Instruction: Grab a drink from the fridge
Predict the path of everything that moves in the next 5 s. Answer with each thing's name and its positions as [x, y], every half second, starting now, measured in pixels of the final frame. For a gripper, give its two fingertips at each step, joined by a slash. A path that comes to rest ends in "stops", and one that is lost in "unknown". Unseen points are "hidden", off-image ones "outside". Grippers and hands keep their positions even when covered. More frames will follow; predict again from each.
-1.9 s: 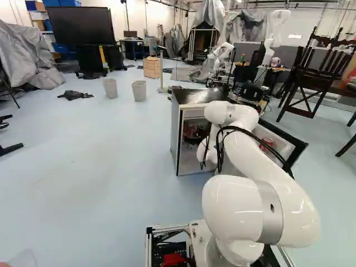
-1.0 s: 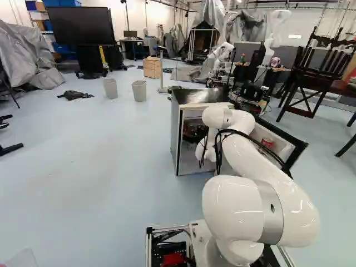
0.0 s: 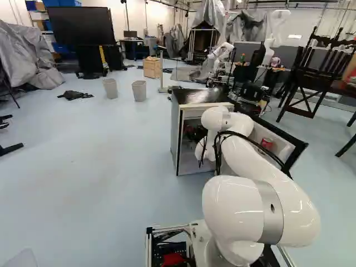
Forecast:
red soda can: [191, 131] [191, 131] [192, 132] [192, 133] [193, 134] [195, 134] [198, 132] [201, 130] [203, 127] [205, 125] [207, 121]
black gripper with orange fingertips: [187, 132]/[195, 131] [187, 132]/[195, 130] [188, 131]/[195, 130] [188, 132]/[196, 131] [190, 132]/[198, 131] [192, 132]/[200, 131] [194, 131]/[203, 130] [196, 128]/[206, 127] [199, 126]/[208, 125] [200, 124]/[210, 123] [202, 121]/[212, 120]

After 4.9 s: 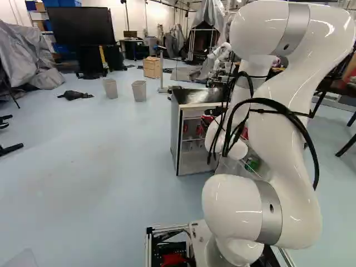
red soda can: [207, 122] [209, 118] [210, 112] [210, 109] [209, 105] [207, 103] [206, 100] [206, 97] [205, 96] stops
black gripper with orange fingertips: [202, 122]/[212, 121] [204, 117]/[214, 117] [205, 112]/[215, 112] [204, 109]/[215, 108] [203, 105]/[214, 104] [202, 103]/[212, 102] [201, 100]/[211, 99] [201, 97]/[211, 97] [200, 96]/[210, 95] stops

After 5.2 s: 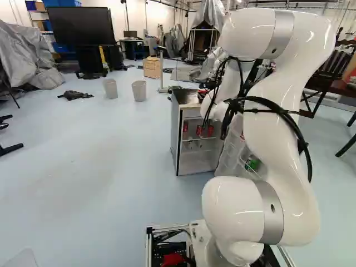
black gripper with orange fingertips: [198, 96]/[207, 95] [196, 95]/[210, 95] [193, 97]/[214, 97] [200, 99]/[222, 99] [212, 102]/[234, 103] [226, 104]/[248, 106] [239, 105]/[260, 109] [249, 107]/[270, 113] [258, 109]/[279, 117] [265, 110]/[284, 121] [268, 111]/[288, 124]

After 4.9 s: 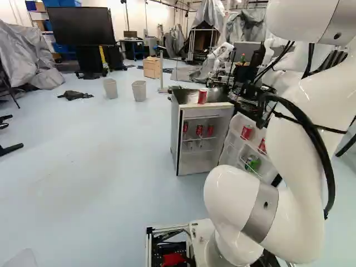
black mini fridge door: [256, 155] [256, 155] [256, 155] [256, 155] [256, 155] [256, 155] [252, 156] [246, 157] [240, 157] [233, 158] [226, 158]
black gripper with orange fingertips: [268, 111]/[288, 123] [268, 112]/[288, 125] [267, 113]/[288, 127] [266, 114]/[288, 130] [265, 117]/[288, 132] [264, 118]/[287, 134] [262, 119]/[286, 135] [259, 120]/[283, 137] [255, 121]/[279, 139] [251, 123]/[275, 140] [248, 124]/[272, 141]

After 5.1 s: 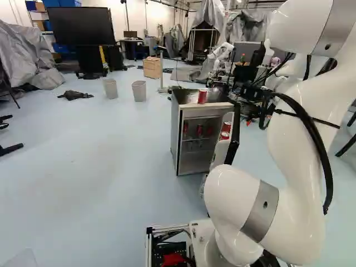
black mini fridge door: [224, 158] [220, 157] [218, 157] [216, 156] [212, 154] [209, 151] [208, 149] [207, 147] [206, 145] [205, 143] [204, 142]
black gripper with orange fingertips: [247, 125]/[271, 142] [245, 126]/[269, 143] [240, 126]/[263, 142] [234, 124]/[257, 139] [229, 123]/[251, 137] [224, 122]/[245, 135] [219, 121]/[240, 133] [214, 119]/[236, 130] [211, 118]/[231, 128] [208, 116]/[227, 126] [206, 115]/[225, 124]

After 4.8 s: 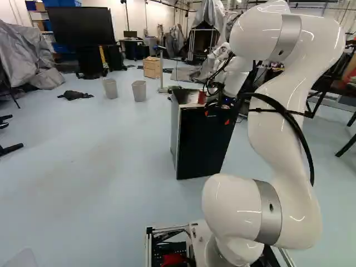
black gripper with orange fingertips: [206, 115]/[225, 124] [205, 116]/[224, 125] [207, 116]/[227, 125] [209, 114]/[229, 122] [206, 109]/[228, 115] [202, 103]/[225, 107] [197, 97]/[221, 99] [193, 94]/[217, 95] [191, 96]/[215, 97] [191, 100]/[214, 100] [191, 101]/[213, 101]

